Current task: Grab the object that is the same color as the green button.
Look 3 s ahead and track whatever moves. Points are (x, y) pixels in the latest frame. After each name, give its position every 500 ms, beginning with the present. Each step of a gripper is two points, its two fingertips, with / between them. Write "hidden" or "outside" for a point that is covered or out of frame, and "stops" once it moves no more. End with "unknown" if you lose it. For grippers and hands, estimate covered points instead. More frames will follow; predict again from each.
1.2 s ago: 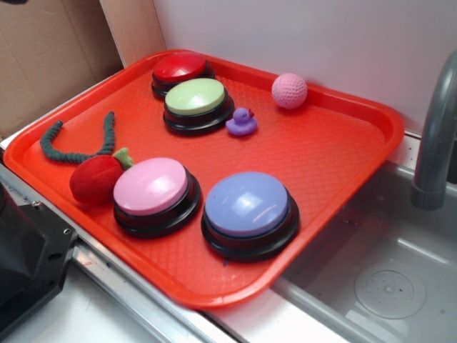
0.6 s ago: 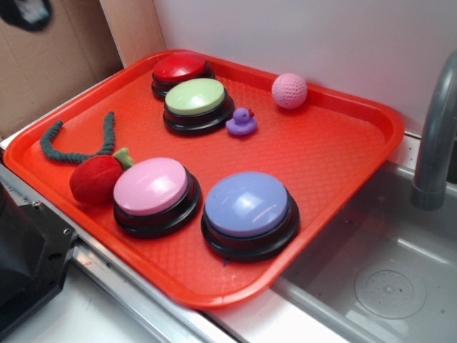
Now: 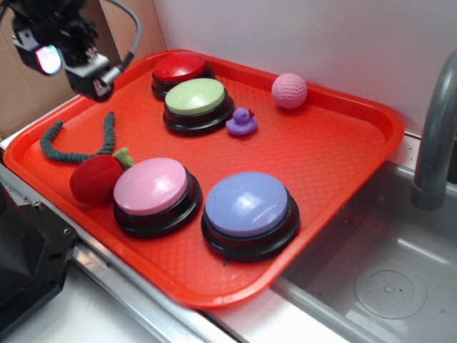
dark green rope: (76, 144) (76, 144) (76, 144) (76, 144) (76, 144) (75, 126) (76, 95)
robot's right gripper: (57, 78)/(99, 97) (78, 110)/(118, 128) (80, 136)/(114, 152) (87, 147)/(120, 161) (101, 148)/(123, 155) (100, 135)/(113, 139) (90, 65)/(102, 67)

